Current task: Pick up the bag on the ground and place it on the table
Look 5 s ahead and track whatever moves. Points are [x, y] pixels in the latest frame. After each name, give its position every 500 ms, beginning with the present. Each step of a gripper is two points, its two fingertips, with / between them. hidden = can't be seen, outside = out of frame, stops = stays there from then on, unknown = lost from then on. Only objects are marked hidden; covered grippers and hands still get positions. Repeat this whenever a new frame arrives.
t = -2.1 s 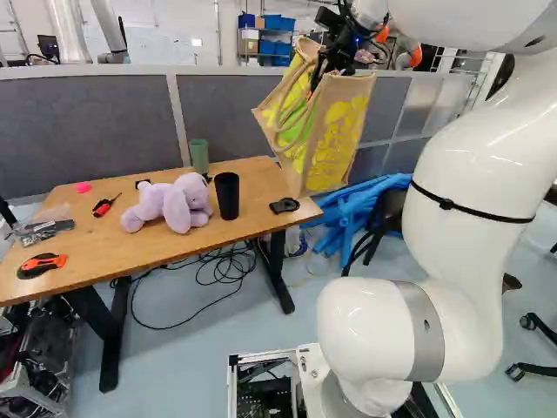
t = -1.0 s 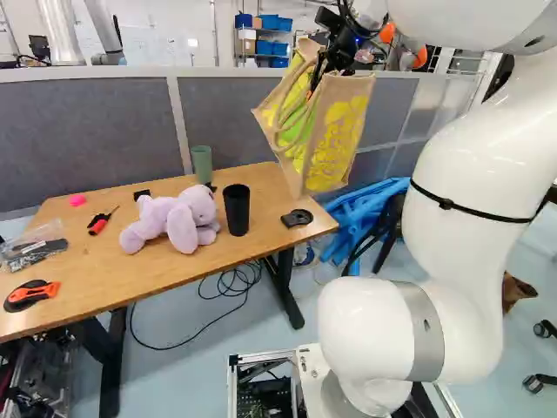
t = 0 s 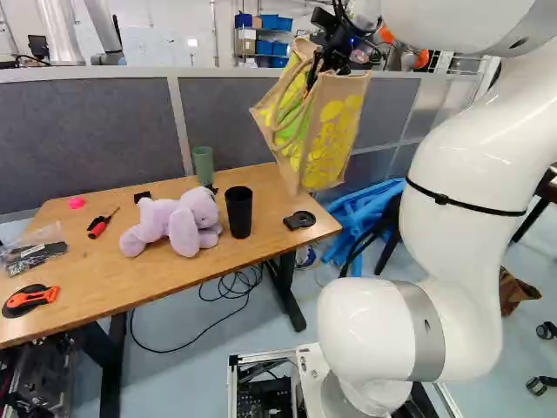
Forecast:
tan and yellow tote bag: [312, 118] [304, 125] [294, 133] [285, 142] [278, 149] [276, 157] [275, 162] [274, 168] stops
robot's right gripper: [303, 109]/[305, 109] [296, 115]/[297, 116] [287, 124]/[289, 124] [279, 131]/[281, 132] [274, 139]/[275, 139] [272, 147]/[273, 147] [272, 155]/[273, 155] [265, 152]/[279, 157] [260, 139]/[288, 149] [260, 129]/[289, 140] [260, 120]/[290, 131]

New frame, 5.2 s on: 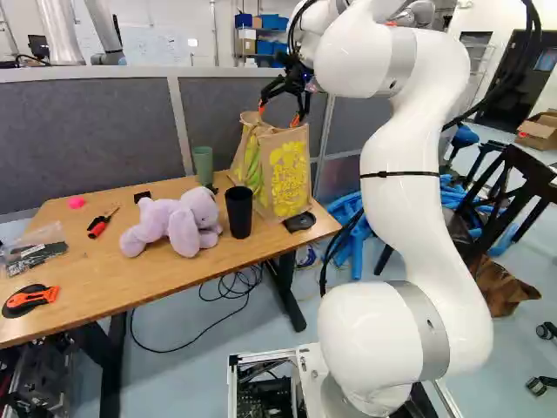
tan and yellow tote bag: [273, 168] [273, 168] [273, 168] [273, 168] [273, 166] [272, 162] [270, 157] [268, 151] [267, 145] [267, 140] [268, 137]
robot's right gripper: [260, 116]/[290, 127] [260, 106]/[291, 118] [261, 95]/[292, 107] [261, 85]/[292, 98] stops

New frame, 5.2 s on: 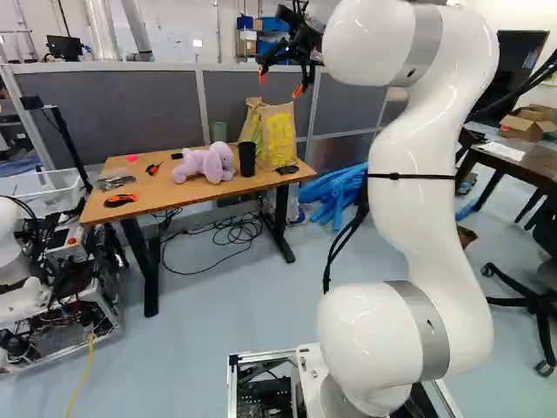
robot's right gripper: [261, 85]/[292, 98] [261, 86]/[292, 98] [262, 89]/[294, 101] [265, 96]/[297, 106] [270, 107]/[301, 114] [276, 120]/[308, 125] [282, 135]/[314, 138] [286, 151]/[320, 152] [288, 164]/[323, 164] [288, 175]/[325, 174] [288, 183]/[325, 182]

